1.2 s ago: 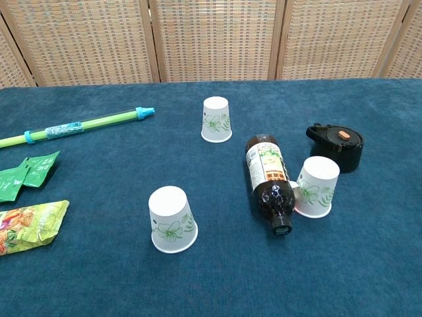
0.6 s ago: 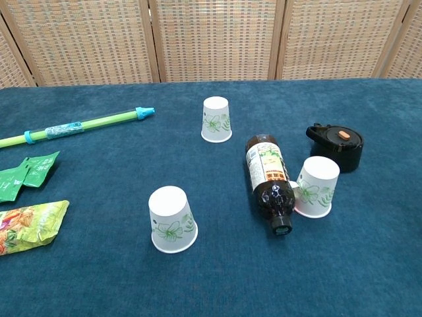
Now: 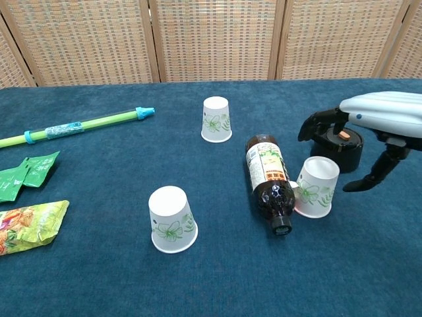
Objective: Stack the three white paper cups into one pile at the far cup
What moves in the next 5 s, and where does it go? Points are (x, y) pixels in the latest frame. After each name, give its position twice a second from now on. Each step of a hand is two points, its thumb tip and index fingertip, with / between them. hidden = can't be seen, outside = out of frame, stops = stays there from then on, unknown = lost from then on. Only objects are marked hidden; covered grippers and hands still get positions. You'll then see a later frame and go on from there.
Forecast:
white paper cup with green print: (316, 187) (315, 184) (297, 153) (253, 83) (220, 85) (212, 93) (215, 111) (216, 116) stops
dark brown bottle with white label: (270, 182) (270, 182) (248, 182) (231, 184) stops
left robot hand: outside outside outside outside outside outside outside outside outside (82, 186)/(147, 116) (109, 201)/(169, 147)
right robot hand: (344, 190)/(300, 139) (319, 187)/(292, 158) (299, 153)/(282, 131) (251, 79)/(237, 61) (213, 80)/(203, 66) (209, 87)/(192, 60) (230, 79)/(199, 29) (308, 68)/(270, 9) outside outside outside

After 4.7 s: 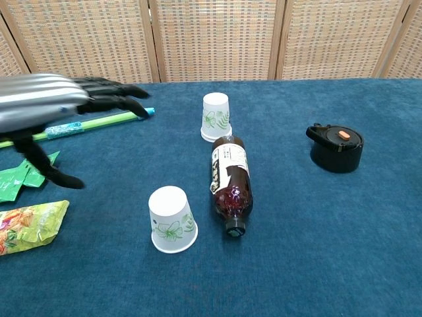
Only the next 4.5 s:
white paper cup with green print: (172, 220) (172, 220) (172, 221) (186, 155) (200, 80) (208, 67) (211, 79) (215, 100) (216, 111) (216, 112)
left robot hand: (82, 186)/(147, 116) (126, 211)/(183, 168) (150, 226)/(188, 196) (173, 160)/(197, 132) (193, 83)/(205, 56) (206, 68)/(214, 44) (210, 78)/(218, 55) (216, 73)/(232, 30) (177, 53)/(177, 4) outside

